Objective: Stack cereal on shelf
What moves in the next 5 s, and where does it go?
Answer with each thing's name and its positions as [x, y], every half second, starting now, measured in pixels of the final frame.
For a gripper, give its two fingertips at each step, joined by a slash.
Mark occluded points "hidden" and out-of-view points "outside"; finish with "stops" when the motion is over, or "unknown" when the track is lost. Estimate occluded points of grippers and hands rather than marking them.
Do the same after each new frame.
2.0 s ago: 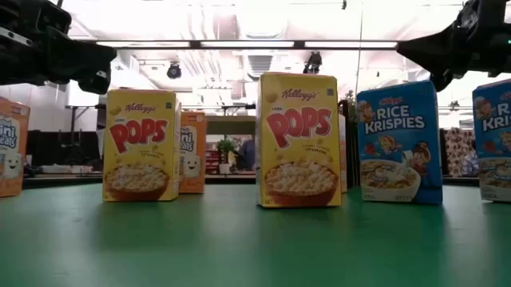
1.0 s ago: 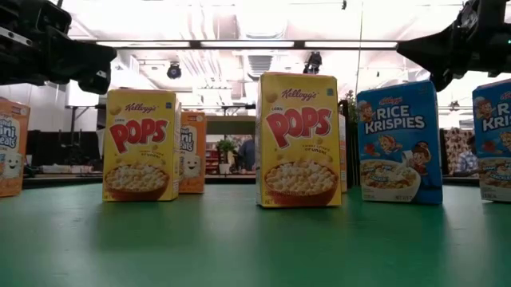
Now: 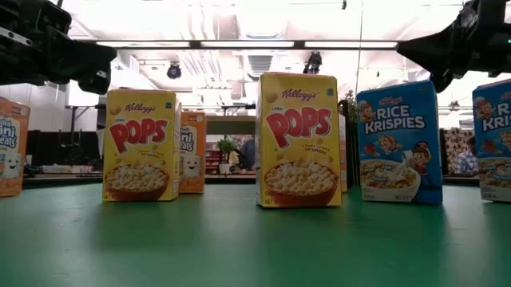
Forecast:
orange Mini-Wheats cereal box: [180, 152] [180, 152] [180, 152] [180, 152] [180, 152] [180, 152] [180, 152] [180, 152] [180, 152] [188, 121] [198, 82]
robot's left gripper: [113, 54]/[113, 54] outside outside [166, 2]/[166, 2] [163, 27]/[163, 27] [169, 40]/[169, 40] [183, 73]/[183, 69] [191, 101]/[189, 94] [186, 121]/[183, 116] [185, 129]/[181, 127] [194, 87]/[191, 82]
robot's right gripper: [392, 63]/[392, 63] [392, 62]/[392, 63] [394, 22]/[394, 23] [378, 2]/[378, 3] [349, 3]/[350, 4] [346, 4]/[347, 4] [346, 7]/[346, 8] [345, 10]/[346, 11] stops

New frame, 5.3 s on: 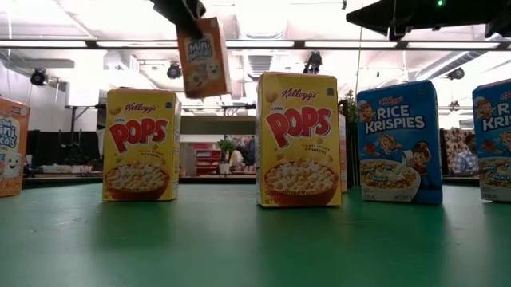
orange Mini-Wheats cereal box: [204, 58] [204, 70] [209, 78] [207, 80] [203, 87] [203, 93] [202, 94] [202, 96] stops
robot's left gripper: [206, 40]/[200, 37] [204, 59]/[202, 56] [209, 79]/[209, 76] [210, 62]/[210, 58] [206, 74]/[204, 71] [200, 83]/[198, 81] [204, 81]/[202, 79] [205, 89]/[204, 87] stops
robot's right gripper: [344, 20]/[344, 20] [344, 36]/[344, 36] [345, 45]/[345, 46] [345, 41]/[345, 42] stops

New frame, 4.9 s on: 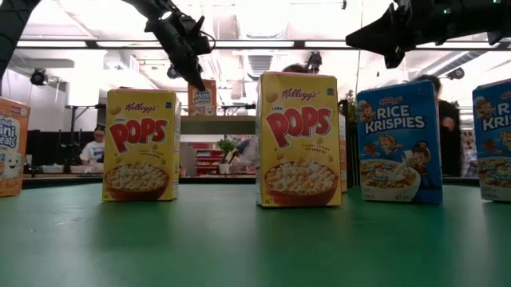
robot's left gripper: [205, 91]/[203, 88] [205, 91]/[203, 89] [206, 91]/[204, 88] [204, 84]/[201, 80] [207, 33]/[204, 22] [217, 0]/outside outside outside outside outside outside
robot's right gripper: [345, 41]/[345, 42] [345, 41]/[345, 42] [345, 41]/[345, 42] [345, 41]/[345, 42] [341, 32]/[341, 33] [325, 44]/[325, 45] [330, 47]/[330, 48] [383, 68]/[383, 69] [394, 43]/[391, 49] [404, 58]/[395, 73] [404, 99]/[397, 106]

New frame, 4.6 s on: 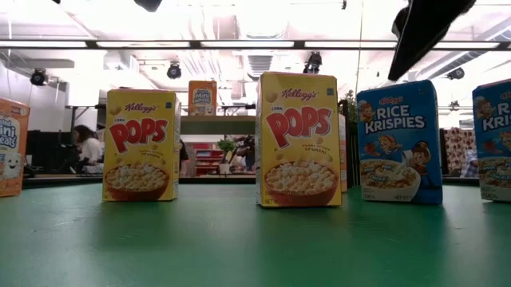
blue Rice Krispies cereal box: [400, 143] [400, 143] [400, 143] [400, 143] [392, 71] [310, 26] [277, 44] [255, 66] [252, 88] [251, 96] [251, 98]
robot's right gripper: [404, 71]/[396, 82] [405, 101]/[398, 107] [403, 102]/[399, 106] [403, 101]/[399, 105] [390, 26]/[387, 38] outside/[317, 2] [273, 15]/[275, 21] [257, 44]/[258, 46] [254, 80]/[255, 80] stops

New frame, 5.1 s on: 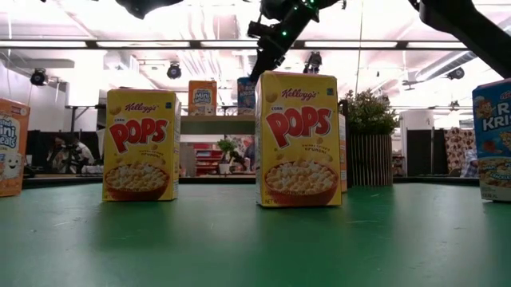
robot's left gripper: outside [181, 22]/[176, 13] [170, 18]/[164, 8] [170, 21]/[164, 11] [171, 19]/[164, 10] [171, 18]/[165, 9] [172, 17]/[166, 8] [172, 18]/[166, 9] [174, 21]/[168, 11] [178, 32]/[173, 18] [183, 24]/[176, 7]
robot's right gripper: [250, 79]/[252, 79] [249, 37]/[253, 42] [251, 51]/[251, 51] [241, 99]/[241, 99] [252, 115]/[252, 115] [253, 118]/[253, 118] [249, 121]/[249, 121] [250, 121]/[250, 121] [245, 81]/[245, 81] [265, 44]/[266, 44] [304, 59]/[304, 59]

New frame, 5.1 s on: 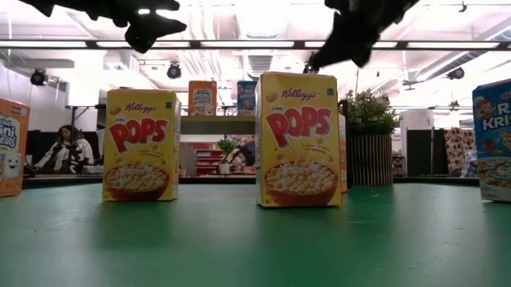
orange Mini-Wheats cereal box: [321, 153] [321, 153] [321, 153] [321, 153] [321, 153] hidden [254, 52] [222, 64] [208, 78] [209, 89] [214, 91]
robot's left gripper: [183, 26]/[176, 8] [191, 22]/[184, 4] [191, 21]/[184, 4] [191, 21]/[184, 4] [191, 21]/[184, 5] [189, 10]/outside outside outside outside outside outside
robot's right gripper: [313, 68]/[313, 69] [332, 87]/[333, 92] [327, 116]/[333, 116] [323, 126]/[328, 125] [324, 124]/[328, 124] [306, 72]/[310, 76] [260, 24]/[264, 29] [224, 43]/[228, 46] [212, 65]/[215, 65] [212, 69]/[218, 70] [213, 39]/[220, 43]

